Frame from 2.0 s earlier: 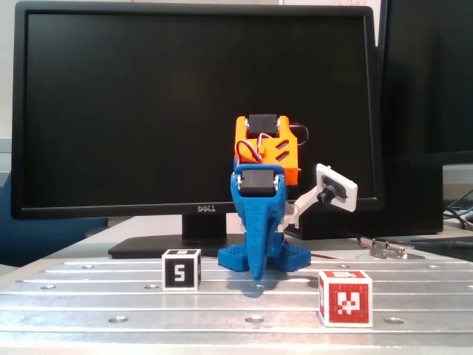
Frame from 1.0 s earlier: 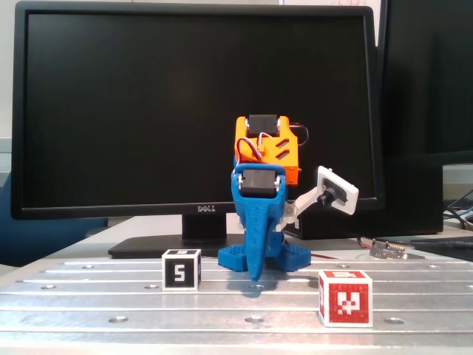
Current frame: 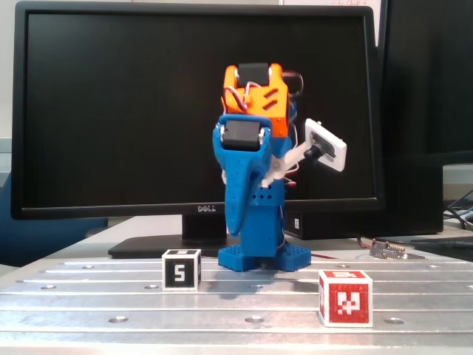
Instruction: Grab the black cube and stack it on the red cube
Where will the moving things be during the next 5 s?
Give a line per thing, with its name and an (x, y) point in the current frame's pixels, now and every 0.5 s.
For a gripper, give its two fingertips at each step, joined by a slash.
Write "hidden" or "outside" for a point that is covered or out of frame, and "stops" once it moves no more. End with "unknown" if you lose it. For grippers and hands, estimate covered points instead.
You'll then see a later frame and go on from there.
blue robot gripper: (233, 235)/(236, 232) (183, 227)/(187, 224) (165, 228)/(169, 225) (177, 237)/(181, 234) (172, 245)/(178, 240) (173, 257)/(182, 247) (173, 268)/(184, 257) (176, 278)/(186, 266) (178, 279)/(186, 268) stops

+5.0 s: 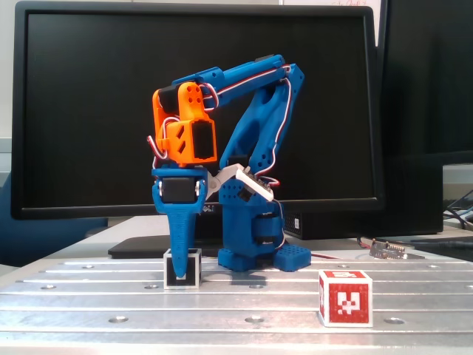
black cube with white markings: (183, 268) (183, 268) (182, 269) (182, 268) (182, 268) (182, 268) (182, 257) (182, 246) (208, 224) (242, 229) (282, 222)
blue robot gripper: (180, 277)/(186, 268) (180, 277)/(186, 268) (175, 274)/(184, 264) (178, 277)/(186, 266) (178, 277)/(186, 266) (178, 277)/(186, 266) (179, 264)/(186, 255) (180, 251)/(186, 243) (211, 227)/(208, 221) (239, 235)/(245, 226) (274, 226)/(292, 218)

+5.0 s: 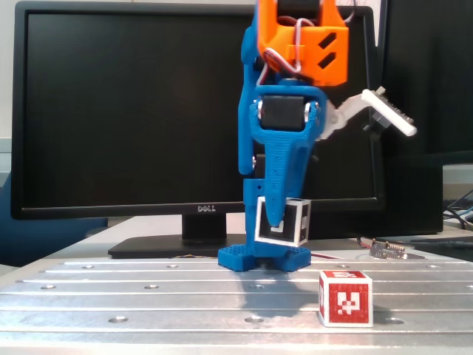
black cube with white markings: (282, 222) (321, 206) (341, 214) (343, 230) (347, 235) (352, 251) (352, 251) (351, 252) (350, 252) stops
blue robot gripper: (274, 226)/(292, 218) (300, 209)/(338, 203) (317, 217)/(361, 212) (314, 233)/(366, 229) (317, 237)/(372, 234) (321, 253)/(378, 250) (321, 253)/(378, 250) (321, 253)/(377, 250) (316, 250)/(375, 248) (310, 240)/(372, 238) (306, 223)/(369, 220)

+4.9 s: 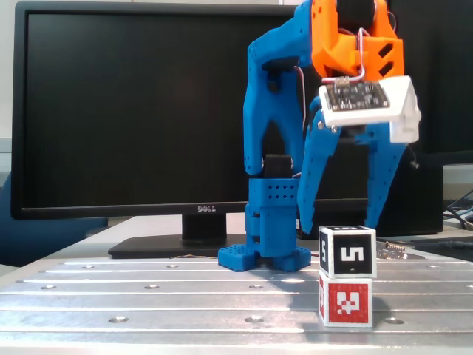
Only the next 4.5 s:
blue robot gripper: (306, 233)/(370, 230) (304, 183)/(366, 181) (313, 172)/(365, 172) (286, 190)/(322, 188) (259, 209)/(280, 205) (239, 225)/(246, 220) (243, 231)/(248, 228) (243, 238)/(247, 234) (233, 246)/(238, 242) (247, 272)/(251, 267)

